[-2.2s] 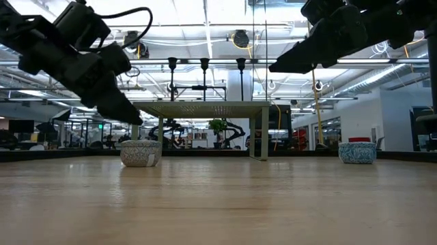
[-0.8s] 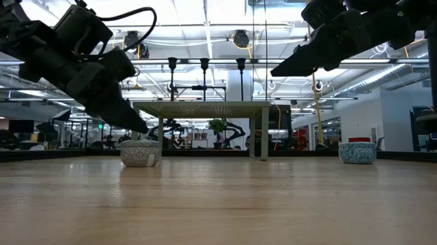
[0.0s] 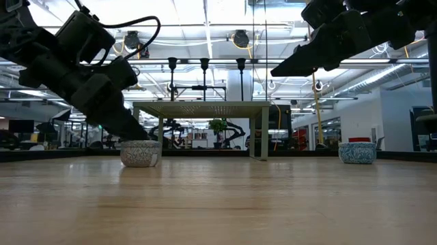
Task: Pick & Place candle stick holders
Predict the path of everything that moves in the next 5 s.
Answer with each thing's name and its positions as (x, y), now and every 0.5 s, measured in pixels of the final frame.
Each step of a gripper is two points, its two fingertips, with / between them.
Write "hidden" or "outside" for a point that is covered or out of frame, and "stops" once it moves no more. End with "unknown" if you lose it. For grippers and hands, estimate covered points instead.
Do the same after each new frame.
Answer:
beige patterned candle holder: (140, 154) (140, 154) (140, 154) (142, 151) (153, 141) (162, 130) (182, 108) (202, 85) (207, 86) (202, 93) (198, 96)
robot's left gripper: (149, 142)/(145, 136) (150, 138)/(144, 130) (145, 157)/(140, 155) (148, 162)/(145, 162) (161, 146)/(161, 144) (166, 138)/(169, 135) (188, 111)/(193, 106) (207, 88)/(215, 81) (210, 88)/(221, 85) (200, 101)/(212, 99) (197, 102)/(211, 100)

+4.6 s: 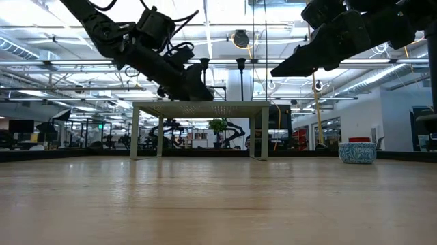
beige patterned candle holder: (200, 95) (197, 96) (197, 96) (188, 94) (183, 96) (175, 97) stops
blue patterned candle holder: (357, 152) (357, 152) (357, 152) (357, 152) (357, 152) (357, 152) (357, 152) (357, 152) (357, 152) (359, 153) (367, 153)
robot's left gripper: (200, 101)/(212, 99) (198, 102)/(210, 101) (197, 101)/(210, 101) (187, 91)/(200, 89) (176, 97)/(188, 96) (164, 100)/(175, 101) (162, 84)/(173, 83) (165, 52)/(173, 45) stops
robot's right gripper: (281, 69)/(274, 75) (281, 69)/(274, 75) (281, 69)/(274, 76) (281, 69)/(274, 76) (281, 69)/(274, 76) (281, 69)/(274, 76) (282, 63)/(275, 71) (324, 84)/(317, 91) (338, 118)/(335, 117) (342, 132)/(346, 128) (355, 149)/(361, 143)

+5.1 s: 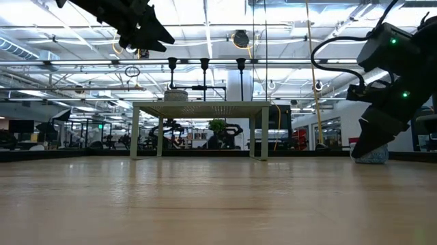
blue patterned candle holder: (369, 153) (367, 153) (367, 153) (369, 153) (369, 153) (359, 153) (353, 150) (349, 146) (321, 75) (271, 58) (239, 70)
robot's right gripper: (354, 149)/(361, 144) (347, 145)/(357, 142) (331, 132)/(334, 132) (343, 140)/(342, 137) (379, 155)/(378, 152) (360, 156)/(360, 153) (352, 152)/(352, 150) (350, 150)/(350, 149) (306, 78)/(308, 89) (266, 39)/(271, 47) (219, 80)/(228, 82)

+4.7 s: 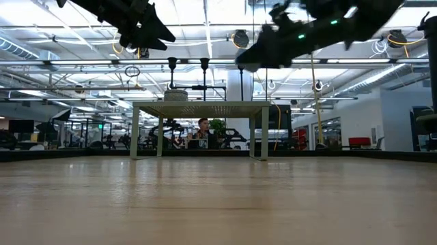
blue patterned candle holder: (250, 61) (232, 77) (214, 93) stops
robot's right gripper: (243, 60)/(252, 64) (211, 89)/(221, 90) (209, 98)/(219, 97) (208, 96)/(218, 94) (208, 96)/(219, 94) (209, 85)/(220, 84) (251, 68)/(249, 78) (379, 61)/(336, 88) outside outside outside

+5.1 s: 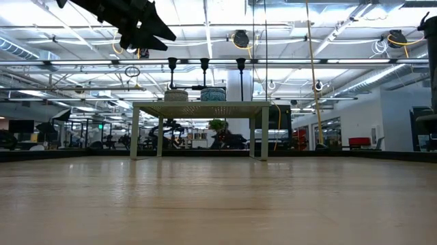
white and purple patterned candle holder: hidden hidden hidden hidden (326, 155) (312, 154) (312, 154) (313, 153) (316, 148) (320, 154) (320, 154)
robot's right gripper: outside outside outside outside/(376, 146) (332, 128)/(312, 123) (309, 95)/(301, 98) (309, 96)/(303, 108) (292, 129)/(289, 137) (305, 154)/(302, 158) (309, 159)/(304, 162) (309, 161)/(305, 162)

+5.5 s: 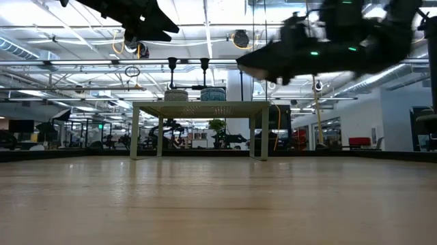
white and purple patterned candle holder: (255, 67) (243, 88) (246, 93) stops
robot's left gripper: (172, 39)/(178, 31) (171, 39)/(178, 32) (172, 39)/(178, 31) (172, 39)/(178, 32) (147, 25)/(148, 23) (130, 53)/(130, 53) (138, 63)/(138, 63) (133, 66)/(133, 66) (132, 79)/(132, 78) (125, 75)/(125, 74) (115, 83)/(115, 83)
robot's right gripper: (245, 64)/(249, 74) (232, 91)/(241, 93) (231, 99)/(242, 102) (233, 67)/(243, 71) (281, 36)/(281, 40) (318, 51)/(317, 51) (332, 71)/(332, 71) (332, 76)/(332, 76) stops

